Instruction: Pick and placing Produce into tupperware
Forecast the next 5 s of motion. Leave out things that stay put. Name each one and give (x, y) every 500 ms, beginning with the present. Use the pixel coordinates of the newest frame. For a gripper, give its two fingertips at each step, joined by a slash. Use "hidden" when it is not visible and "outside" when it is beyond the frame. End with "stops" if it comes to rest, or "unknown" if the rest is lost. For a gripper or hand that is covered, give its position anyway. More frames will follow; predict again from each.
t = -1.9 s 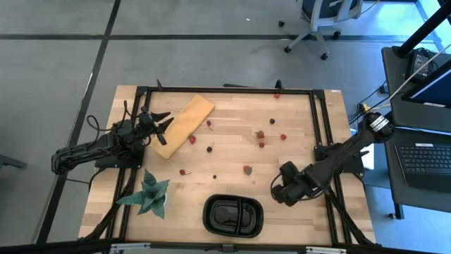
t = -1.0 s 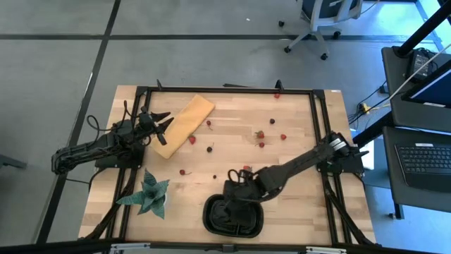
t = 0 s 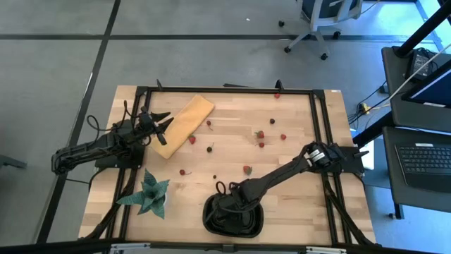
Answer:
robot's right gripper: (229, 212)/(229, 212) (229, 212)/(229, 212) (229, 211)/(229, 211) (229, 213)/(229, 210) (230, 213)/(231, 206) (231, 202)/(233, 194) (246, 177)/(249, 169) (250, 169)/(253, 165) (248, 175)/(251, 172) (247, 171)/(250, 168) (247, 171)/(251, 168)

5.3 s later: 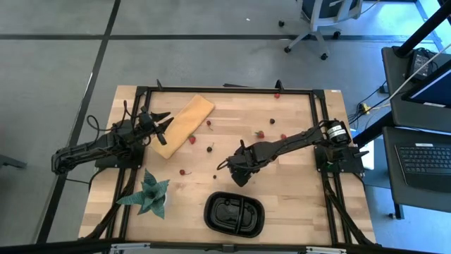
red strawberry: hidden hidden hidden hidden hidden hidden hidden hidden (220, 185) (224, 206) hidden
robot's right gripper: (245, 174)/(253, 166) (241, 173)/(251, 164) (243, 175)/(253, 165) (244, 174)/(251, 167) (244, 172)/(248, 167) (244, 173)/(249, 168) (241, 173)/(246, 169) (225, 176)/(228, 170) (224, 195)/(226, 189) (224, 214)/(225, 207) (226, 217)/(227, 210)

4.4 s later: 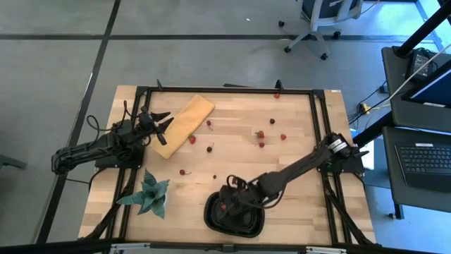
red strawberry: (224, 206) hidden hidden hidden (223, 219) stops
robot's right gripper: (223, 212)/(224, 204) (226, 217)/(227, 210) (226, 218)/(228, 210) (226, 218)/(228, 210) (226, 220)/(228, 209) (235, 188)/(241, 179) (257, 152)/(265, 145) (258, 149)/(266, 143) (259, 151)/(267, 146) (256, 149)/(264, 144) (256, 149)/(263, 144)

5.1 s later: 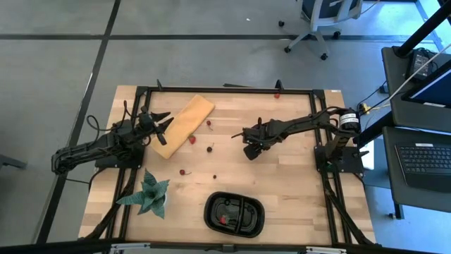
robot's right gripper: (256, 149)/(263, 145) (258, 148)/(261, 146) (258, 148)/(261, 146) (250, 147)/(252, 145) (228, 164)/(229, 161) (227, 197)/(227, 193) (227, 208)/(227, 204) (229, 210)/(230, 206) (229, 210)/(230, 206) (229, 212)/(230, 204) (234, 191)/(236, 182)

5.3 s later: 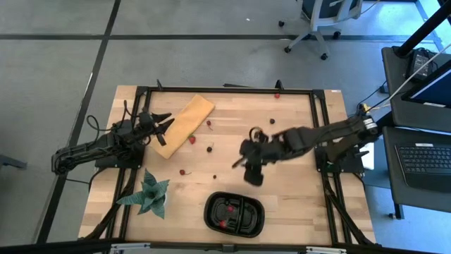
robot's left gripper: (172, 115)/(175, 119) (176, 122)/(178, 127) (182, 128)/(182, 133) (200, 138)/(199, 144) (206, 141)/(205, 147) (212, 164)/(209, 169) (218, 176)/(214, 181) (218, 174)/(214, 179) stops
robot's right gripper: (242, 164)/(245, 156) (248, 148)/(251, 141) (254, 144)/(257, 138) (254, 138)/(257, 133) stops

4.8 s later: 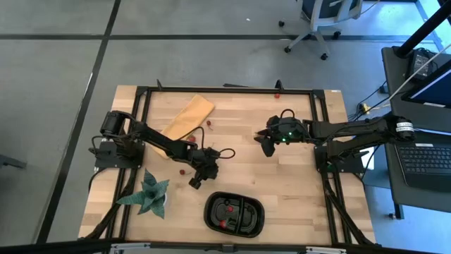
small dark blueberry: (215, 176) hidden hidden (239, 184) hidden hidden hidden hidden hidden hidden hidden
robot's left gripper: (217, 175)/(215, 177) (217, 172)/(216, 173) (220, 171)/(219, 173) (241, 183)/(240, 185) (255, 207)/(254, 210) (254, 214)/(253, 217) (251, 212)/(250, 215) (248, 208)/(247, 211) stops
robot's right gripper: (254, 139)/(258, 133) (254, 139)/(258, 133) (254, 138)/(258, 134) (254, 141)/(257, 136) (254, 148)/(257, 142) (256, 154)/(258, 148) stops

